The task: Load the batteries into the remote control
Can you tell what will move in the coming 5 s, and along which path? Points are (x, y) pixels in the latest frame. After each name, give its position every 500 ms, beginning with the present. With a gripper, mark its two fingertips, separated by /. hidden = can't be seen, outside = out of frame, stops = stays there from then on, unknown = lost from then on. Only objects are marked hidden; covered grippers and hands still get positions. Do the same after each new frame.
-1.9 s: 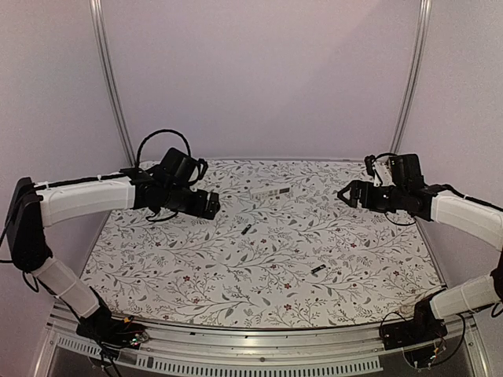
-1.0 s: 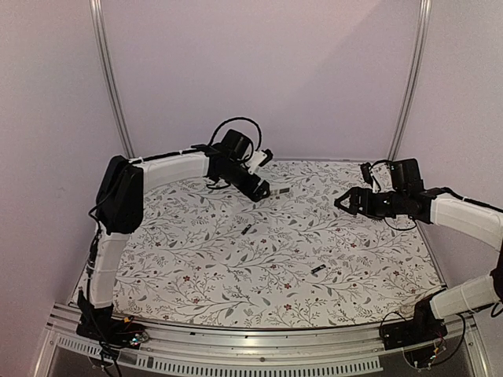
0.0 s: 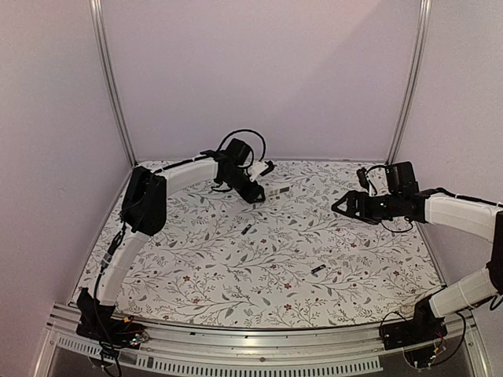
white remote control: (270, 192) (270, 192) (287, 190) (305, 187) (311, 187) (314, 188) (313, 192) (313, 190) (318, 181) (324, 176) (313, 188)
left gripper: (260, 201)/(263, 196) (259, 201)/(262, 195) (277, 200)/(277, 194) (295, 200)/(291, 194) (301, 200)/(297, 194) (304, 200)/(300, 193) (304, 200)/(300, 194) (302, 197)/(298, 189) (286, 205)/(285, 197) (283, 210)/(263, 190) (296, 219)/(290, 212)
right gripper: (331, 206)/(332, 210) (332, 205)/(333, 209) (334, 200)/(341, 212) (335, 195)/(349, 215) (329, 188)/(342, 207) (321, 180)/(330, 197) (318, 180)/(328, 194) (316, 179)/(326, 193) (323, 168)/(332, 181) (324, 164)/(331, 171) (312, 175)/(318, 180)

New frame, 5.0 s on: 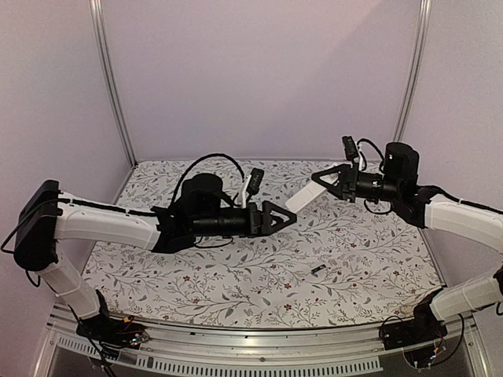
white remote control: (312, 189) (308, 191) (307, 191) (309, 189) (308, 190) (309, 190) (312, 191) (321, 196) (319, 206) (319, 214) (321, 222)
white battery cover: (298, 201) (296, 202) (295, 202) (294, 200) (289, 203) (287, 206) (287, 207) (256, 209) (220, 249) (213, 259) (213, 260)
left gripper: (297, 219)/(292, 214) (298, 210)/(294, 206) (298, 208)/(294, 204) (297, 203)/(293, 199) (292, 203)/(289, 199) (290, 205)/(287, 201) (289, 208)/(286, 204) (257, 210)/(255, 206) (215, 242)/(214, 238) (213, 249)/(210, 244) (231, 231)/(232, 226)
right gripper: (311, 176)/(317, 181) (306, 179)/(311, 184) (303, 181)/(308, 186) (307, 175)/(312, 180) (307, 176)/(311, 181) (308, 175)/(313, 181) (313, 176)/(317, 181) (319, 184)/(323, 189) (316, 194)/(320, 198) (315, 201)/(319, 205) (317, 208)/(320, 213)

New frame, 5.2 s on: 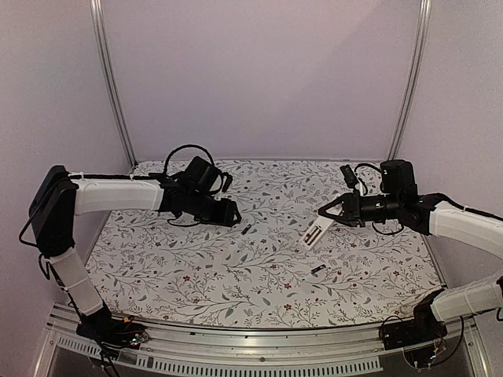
white remote control: (321, 224) (333, 225) (358, 217) (367, 217) (369, 220) (369, 224) (367, 225) stops
small black battery: (318, 269) (318, 269) (318, 269) hidden hidden hidden hidden hidden hidden hidden (230, 267)
left gripper: (239, 222)/(241, 217) (263, 241)/(268, 237) (304, 263)/(311, 258) (317, 274)/(327, 268) (315, 273)/(324, 266) (303, 269)/(311, 264) (264, 257)/(270, 255) (223, 275)/(229, 273) (225, 276)/(231, 273) (243, 254)/(248, 250) (248, 251)/(250, 245)
right gripper: (317, 210)/(321, 215) (330, 211)/(334, 215) (356, 204)/(360, 208) (365, 206)/(369, 210) (367, 209)/(371, 213) (368, 213)/(372, 217) (366, 213)/(370, 217) stops

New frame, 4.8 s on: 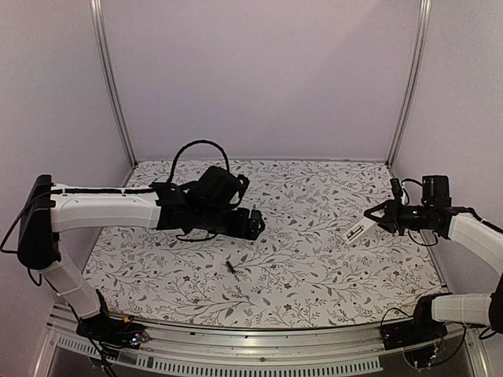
white remote control: (365, 225) (364, 225) (364, 225) (363, 225) (362, 225) (362, 225) (362, 225) (342, 227) (317, 229) (308, 231) (307, 232)
small black battery: (230, 267) (230, 267) (230, 267) (230, 267) hidden hidden hidden (266, 221) (268, 200) (294, 222) (299, 233)
left gripper: (262, 232)/(265, 225) (234, 271)/(234, 264) (228, 279)/(227, 269) (231, 275)/(230, 266) (238, 268)/(237, 262) (238, 266)/(237, 262) (236, 263)/(236, 258) (258, 235)/(257, 230) (271, 206)/(269, 201) (295, 227)/(294, 221) (301, 235)/(299, 230)
right gripper: (363, 213)/(367, 217) (363, 211)/(367, 216) (362, 213)/(366, 217) (362, 213)/(366, 217) (361, 213)/(365, 217) (361, 213)/(365, 217) (360, 213)/(364, 217) (338, 214)/(343, 218) (312, 215)/(317, 219) (302, 219)/(306, 223) (300, 219)/(305, 223)

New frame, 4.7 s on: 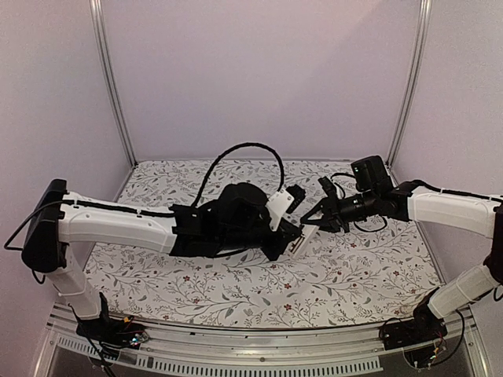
small black battery: (299, 232) (299, 233) (298, 235) (298, 237) (297, 238) (298, 242) (299, 243) stops

